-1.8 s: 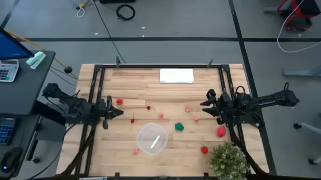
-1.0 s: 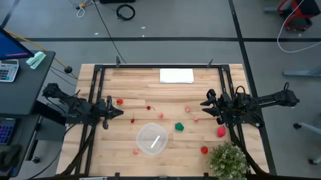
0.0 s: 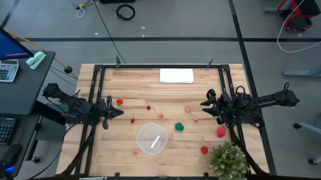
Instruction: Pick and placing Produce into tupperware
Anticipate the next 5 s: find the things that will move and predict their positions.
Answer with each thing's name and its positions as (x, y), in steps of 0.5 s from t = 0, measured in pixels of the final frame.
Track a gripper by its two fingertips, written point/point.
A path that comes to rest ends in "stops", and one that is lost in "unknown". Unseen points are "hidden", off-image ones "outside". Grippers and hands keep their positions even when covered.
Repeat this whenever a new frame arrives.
robot's left gripper: (124, 112)/(124, 113) (124, 112)/(124, 113) (124, 112)/(124, 113) (124, 112)/(124, 113) (123, 109)/(123, 111) (123, 108)/(123, 109) (123, 107)/(123, 107) (123, 100)/(123, 100) stops
robot's right gripper: (202, 109)/(200, 104) (202, 109)/(200, 104) (202, 109)/(200, 104) (202, 109)/(200, 104) (203, 108)/(201, 103) (200, 94)/(201, 89) (202, 89)/(202, 86) (199, 86)/(200, 83) (199, 85)/(199, 83) (197, 90)/(199, 88) (196, 100)/(198, 98)

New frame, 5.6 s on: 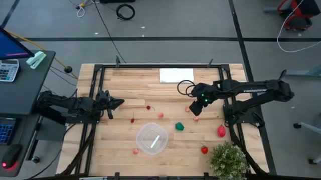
large pink-red strawberry: (221, 132) (221, 132) (221, 132) (221, 132) (222, 132) (222, 132) (219, 132) (198, 120) (175, 109) (152, 130) (151, 131)
robot's right gripper: (190, 109)/(192, 106) (198, 119)/(204, 116) (210, 125)/(219, 123) (217, 130)/(226, 128) (218, 131)/(227, 130) (217, 132)/(226, 131) (214, 131)/(222, 130) (191, 122)/(197, 121) (169, 112)/(173, 108) (148, 135)/(151, 128) (149, 136)/(151, 129)

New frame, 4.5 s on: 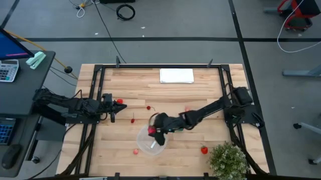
green toy fruit: (179, 127) hidden hidden hidden hidden hidden hidden hidden hidden (154, 136) (154, 136)
robot's right gripper: (148, 135)/(151, 128) (149, 136)/(151, 129) (149, 137)/(152, 128) (162, 135)/(166, 127) (175, 133)/(179, 123) (176, 130)/(180, 122) (179, 129)/(183, 121) (178, 129)/(182, 123) (165, 127)/(169, 121) (151, 139)/(153, 131) (151, 136)/(153, 126)

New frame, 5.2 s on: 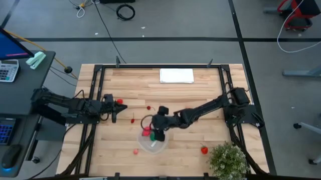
robot's left gripper: (127, 106)/(127, 107) (122, 101)/(124, 105) (120, 102)/(123, 105) (113, 100)/(116, 103) (111, 102)/(115, 104) (112, 102)/(115, 105) stops
robot's right gripper: (150, 129)/(151, 119) (149, 119)/(152, 110) stops

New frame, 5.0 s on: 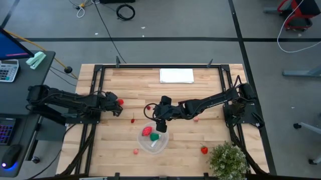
small red strawberry: (120, 102) (120, 102) (122, 101) (123, 101) (123, 100) (124, 100) (133, 108) (145, 122) (152, 132) (159, 137) (162, 139)
robot's left gripper: (114, 103)/(116, 105) (116, 103)/(117, 104) (121, 101)/(122, 102) (119, 101)/(122, 103) (118, 101)/(121, 104) (120, 102)/(121, 103) (133, 106)/(133, 106) (139, 123)/(139, 123) (152, 131)/(152, 132) (145, 120)/(145, 125) (132, 104)/(133, 108)
robot's right gripper: (151, 119)/(153, 109) (151, 119)/(153, 109) (151, 119)/(153, 109) (151, 119)/(153, 109) (151, 119)/(153, 109) (151, 119)/(153, 109) (151, 119)/(153, 109) (163, 116)/(165, 107) (162, 116)/(165, 107) (163, 115)/(166, 106) (162, 111)/(165, 104)

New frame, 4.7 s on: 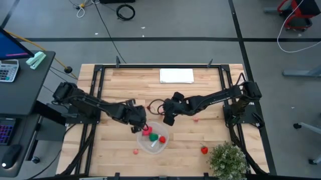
large pink-red strawberry: (147, 131) (147, 131) (147, 131) (147, 131) (147, 131) (147, 131) (147, 131) (149, 129) (153, 126) stops
green toy fruit: (153, 137) (153, 137) (153, 137) (153, 137) (153, 137) (153, 137) (153, 137) (155, 135) (159, 132) stops
small red strawberry: (162, 139) (162, 139) (162, 139) (162, 139) (162, 139) (162, 139) (162, 139) (164, 137) (168, 132) stops
pink cherry: (160, 116) (161, 116) (161, 116) hidden hidden hidden (157, 131) (158, 128) (160, 126) stops
clear plastic container: (153, 138) (153, 138) (153, 138) (153, 138) (153, 138) (153, 138) (153, 138) (155, 135) (158, 134) stops
robot's left gripper: (138, 112)/(139, 116) (127, 97)/(129, 100) (115, 83)/(117, 86) (121, 86)/(122, 89) (127, 85)/(127, 88) stops
robot's right gripper: (163, 112)/(167, 104) (163, 113)/(166, 106) (158, 117)/(161, 110) (160, 116)/(163, 109) (161, 114)/(163, 110) (158, 122)/(158, 121) (156, 133)/(156, 129) (158, 129)/(159, 123) (169, 120)/(172, 116) (181, 132)/(185, 128) (193, 147)/(197, 144)

